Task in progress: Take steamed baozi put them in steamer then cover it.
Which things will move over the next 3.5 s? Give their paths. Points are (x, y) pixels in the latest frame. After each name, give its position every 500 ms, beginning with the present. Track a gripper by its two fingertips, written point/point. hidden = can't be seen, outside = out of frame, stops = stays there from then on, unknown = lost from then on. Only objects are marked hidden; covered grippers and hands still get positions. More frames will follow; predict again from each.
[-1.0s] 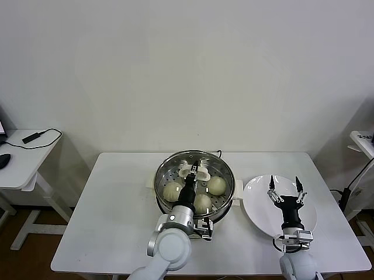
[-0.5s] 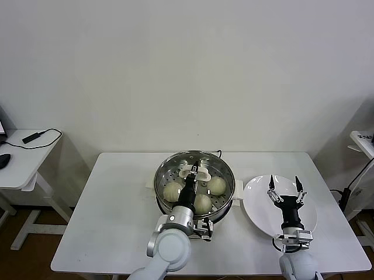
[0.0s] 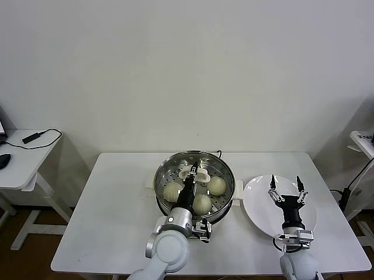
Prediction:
robot's left gripper: (196, 162)/(196, 165) (195, 157)/(194, 169) (185, 156)/(187, 174) (146, 141)/(161, 159) (114, 150)/(140, 160) (106, 165)/(132, 171) (105, 172)/(131, 178) (105, 175)/(131, 180)
robot's right gripper: (300, 177)/(276, 175) (299, 177)/(275, 175) (298, 175)/(273, 174) (302, 177)/(277, 175) (306, 186)/(281, 184) (304, 193)/(280, 191) (301, 196)/(277, 194) (299, 197)/(275, 195)

